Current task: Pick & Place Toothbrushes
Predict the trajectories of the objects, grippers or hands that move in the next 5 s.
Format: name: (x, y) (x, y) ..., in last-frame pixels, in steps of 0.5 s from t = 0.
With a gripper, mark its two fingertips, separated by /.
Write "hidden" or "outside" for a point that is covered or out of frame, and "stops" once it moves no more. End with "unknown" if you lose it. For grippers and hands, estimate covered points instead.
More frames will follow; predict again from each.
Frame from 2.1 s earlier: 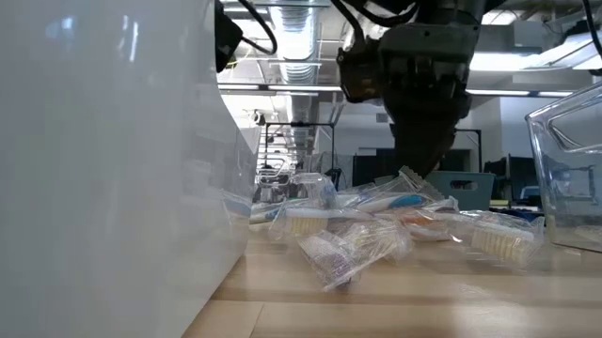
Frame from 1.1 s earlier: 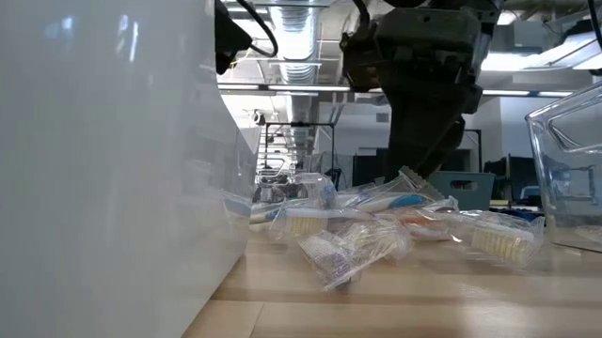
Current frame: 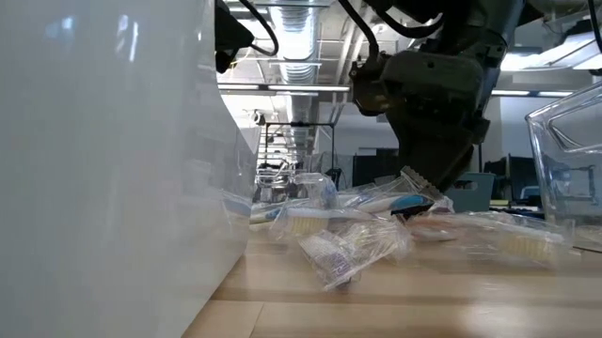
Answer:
wrapped orange toothbrush: (478, 232) (480, 232) (476, 230) (478, 206) (423, 127) (486, 31) hidden hidden hidden hidden hidden
wrapped purple toothbrush: (346, 250) (346, 250) (374, 252) (393, 255) stops
robot's left gripper: (250, 43)/(250, 43) (250, 43)/(250, 43) (250, 43)/(250, 43) (250, 43)/(250, 43) (250, 43)/(250, 43) (250, 43)/(250, 43) (252, 43)/(251, 43) (256, 38)/(256, 38) (265, 33)/(265, 33) stops
robot's right gripper: (400, 223)/(407, 225) (403, 225)/(406, 225) (413, 224)/(413, 224) (422, 197)/(422, 197) (400, 123)/(400, 123) (471, 26)/(471, 26) outside outside outside outside outside

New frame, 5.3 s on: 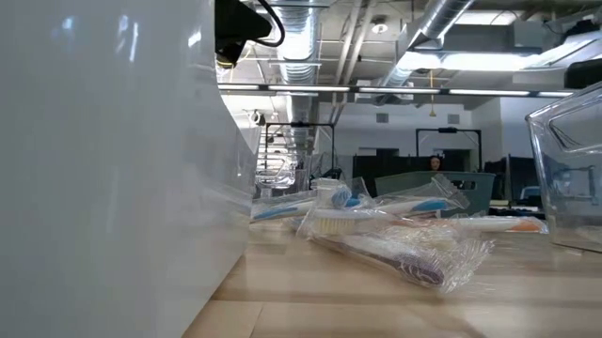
robot's left gripper: (269, 32)/(269, 32) (270, 31)/(269, 31) (270, 31)/(270, 30) (270, 31)/(270, 31) (270, 31)/(270, 31) (270, 31)/(270, 31) (269, 33)/(268, 33) (268, 33)/(268, 33) (268, 33)/(268, 33) (272, 39)/(272, 38) (269, 56)/(269, 56)
robot's right gripper: outside outside outside outside outside (566, 8)/(518, 18) outside outside (394, 5)/(397, 4) outside (317, 44)/(324, 62)

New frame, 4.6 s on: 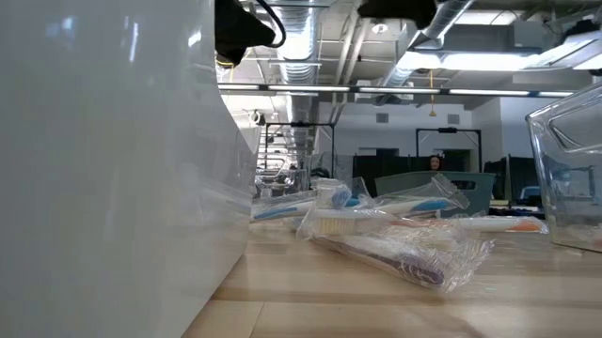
wrapped green toothbrush: hidden hidden hidden hidden hidden hidden hidden hidden hidden (352, 197) (334, 140)
robot's left gripper: (274, 41)/(273, 41) (269, 56)/(269, 55) (265, 62)/(265, 62) (241, 83)/(240, 83) (235, 79)/(235, 79) stops
robot's right gripper: outside/(361, 8) (313, 59)/(323, 77) (330, 118)/(337, 124) (341, 181)/(352, 180) (338, 202)/(350, 198) (330, 201)/(342, 197) (345, 221)/(354, 216) (345, 220)/(350, 218) (348, 219)/(349, 219) (350, 203)/(350, 203) (343, 140)/(343, 140)

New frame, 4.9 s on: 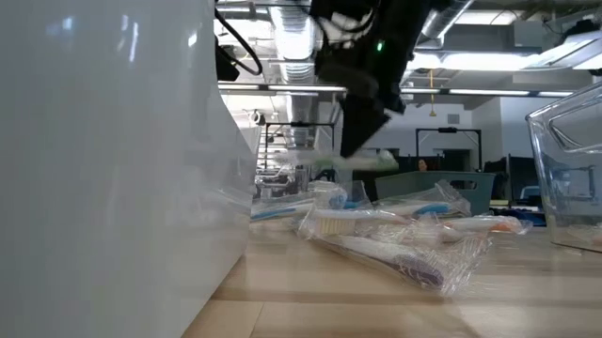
wrapped green toothbrush: (337, 161) (325, 59) (325, 3) hidden hidden hidden hidden hidden hidden hidden hidden
robot's left gripper: (235, 79)/(235, 79) (243, 66)/(243, 66) outside outside outside outside outside outside outside outside outside
robot's right gripper: (344, 158)/(344, 158) (334, 59)/(334, 59) outside outside outside outside outside outside outside outside outside

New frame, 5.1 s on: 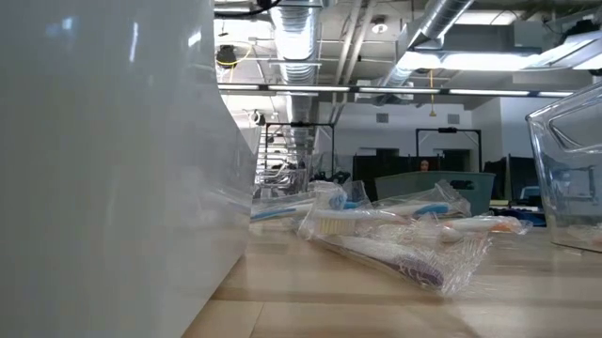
wrapped green toothbrush: hidden (313, 13) (305, 31) (314, 90) (298, 139) (294, 164) (293, 182) (293, 186) stops
robot's left gripper: outside outside (300, 9)/(301, 8) (314, 85)/(315, 84) (297, 134)/(299, 133) (291, 164)/(293, 164) (284, 181)/(286, 180) (288, 183)/(289, 182) (289, 183)/(291, 182) (292, 182)/(295, 181) (295, 185)/(298, 184)
robot's right gripper: outside outside outside outside outside/(393, 8) outside/(395, 14) outside/(395, 15) outside/(394, 12) outside/(394, 12) outside/(394, 15) (385, 18)/(392, 31)

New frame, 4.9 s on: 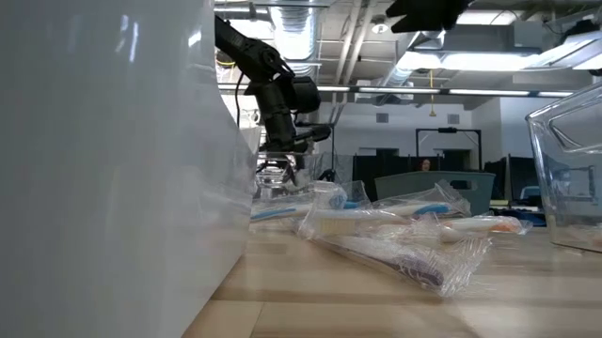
robot's left gripper: (295, 185)/(298, 184) (291, 206)/(293, 205) (292, 208)/(295, 207) (287, 210)/(303, 204) (286, 205)/(309, 196) (284, 186)/(306, 176) (280, 185)/(303, 177) (279, 165)/(300, 155) (280, 162)/(301, 152) (282, 152)/(304, 141) (266, 102)/(285, 89)
robot's right gripper: (387, 14)/(392, 28) (384, 33)/(394, 43) stops

